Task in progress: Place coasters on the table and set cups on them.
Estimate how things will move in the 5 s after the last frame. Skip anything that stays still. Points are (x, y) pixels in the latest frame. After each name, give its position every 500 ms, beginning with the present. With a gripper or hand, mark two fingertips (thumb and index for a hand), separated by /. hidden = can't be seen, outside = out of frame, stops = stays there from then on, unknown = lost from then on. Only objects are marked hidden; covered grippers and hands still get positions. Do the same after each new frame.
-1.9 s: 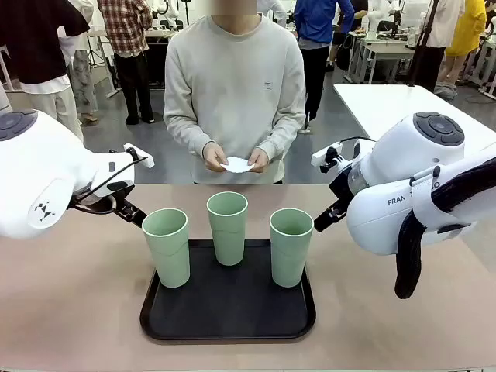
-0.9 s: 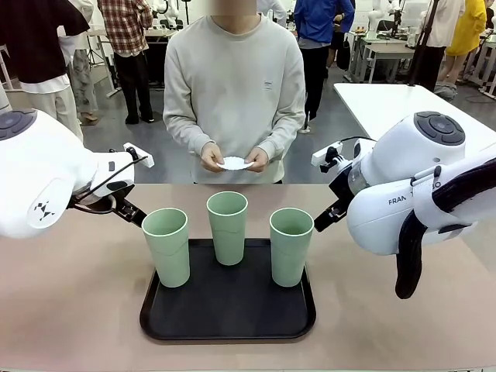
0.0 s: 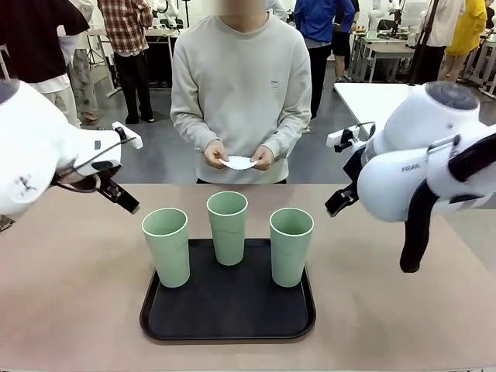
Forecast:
white scalloped coaster: (237, 162) (243, 161) (239, 162) (236, 163) (236, 162) (236, 162) (235, 162) (233, 163) (192, 179) (125, 204) (85, 220)
hand on the left: (227, 160)/(228, 166) (233, 159)/(233, 164) (228, 161)/(229, 166) (225, 162)/(226, 167) (226, 162)/(226, 167) (226, 162)/(226, 167) (224, 162)/(225, 167) (224, 163)/(224, 168) (184, 178)/(182, 179) (118, 201)/(111, 197) (100, 207)/(92, 201)
robot's left gripper: (135, 211)/(110, 192) (77, 223)/(53, 203) (80, 224)/(56, 204) (38, 145)/(31, 162) (2, 113)/outside outside outside stops
robot's right gripper: (359, 198)/(331, 212) (393, 193)/(361, 215) (392, 191)/(360, 213) (455, 170)/(432, 157) outside outside outside stops

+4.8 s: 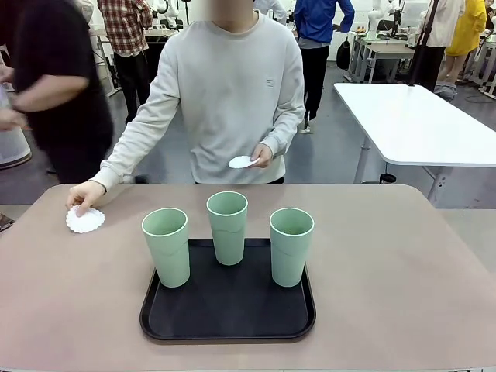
stack of white coasters: (244, 162) (232, 161) (220, 161) (214, 161) (219, 161) (231, 160) (238, 159) stops
hand on the left: (78, 215)/(69, 208) (132, 193)/(127, 191) (185, 171)/(185, 173) (206, 162)/(207, 167) (211, 162)/(212, 167) (223, 161)/(223, 166) (230, 160)/(229, 165) (232, 160)/(230, 164) stops
hand on the right: (252, 159)/(251, 165) (239, 159)/(238, 165) (227, 160)/(225, 166) (221, 160)/(219, 166) (226, 160)/(225, 166) (240, 158)/(239, 164) (250, 157)/(248, 163) stops
robot's left gripper: outside outside outside outside (7, 171)/outside (61, 226)/(43, 200) (84, 232)/(66, 210) (88, 217)/(78, 196) (93, 219)/(105, 204) (95, 227)/(108, 219) (91, 229)/(107, 220)

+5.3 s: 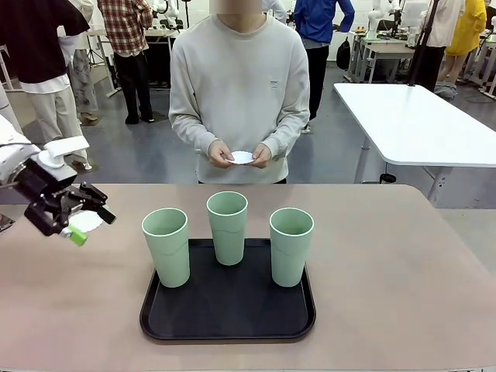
robot's left gripper: (85, 243)/(114, 223) (90, 254)/(121, 226) (121, 250)/(140, 224) (135, 253)/(154, 229) (149, 253)/(166, 230) (151, 258)/(170, 234) (149, 267)/(170, 244) (155, 273)/(177, 250) (162, 280)/(186, 256) (178, 278)/(187, 270) (166, 281)/(188, 259)

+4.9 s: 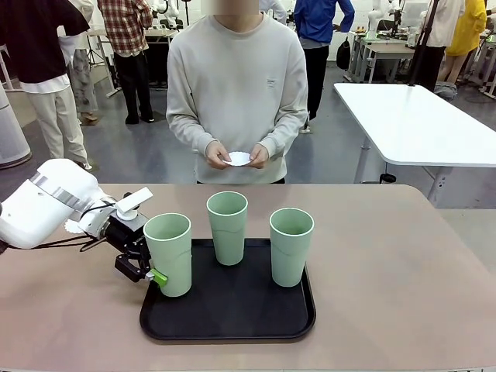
light green cup: (170, 253) (159, 201) (153, 179) (111, 161) (67, 150) (39, 144) (35, 144) (39, 144) (50, 156) (60, 175) (62, 189)
robot's left gripper: (170, 282)/(189, 263) (162, 237)/(180, 213) (158, 210)/(173, 187) (124, 194)/(136, 173) (74, 176)/(82, 157) (53, 169)/(57, 152) (52, 169)/(55, 153) (53, 169)/(57, 153) (63, 177)/(68, 163) (70, 193)/(76, 180) (69, 212)/(79, 198)

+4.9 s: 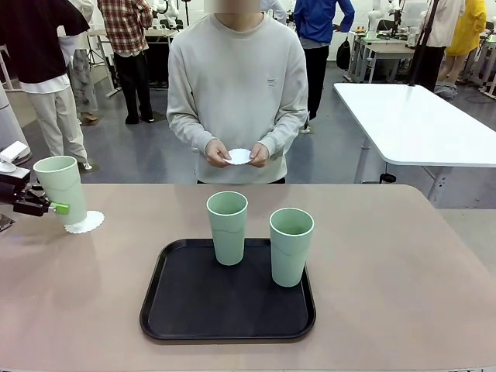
light green cup: (62, 188) (61, 191) (63, 193) (64, 195) (69, 195) (72, 195) stops
robot's left gripper: (70, 210)/(79, 196) (68, 212)/(78, 198) (73, 214)/(83, 199) (72, 214)/(84, 199) (76, 216)/(88, 201) (79, 216)/(91, 200) (77, 218)/(90, 200) (76, 221)/(90, 202) (77, 221)/(91, 202) (76, 221)/(90, 203) (73, 224)/(88, 206)

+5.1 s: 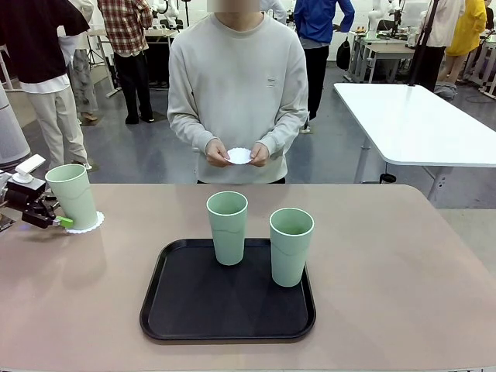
robot's left gripper: (73, 224)/(88, 207) (68, 225)/(83, 208) (64, 226)/(80, 209) (62, 223)/(76, 206) (48, 222)/(62, 204) (29, 197)/(35, 178) (11, 181)/(8, 164) (7, 195)/(3, 178) (3, 193)/outside (13, 186)/(8, 175) outside

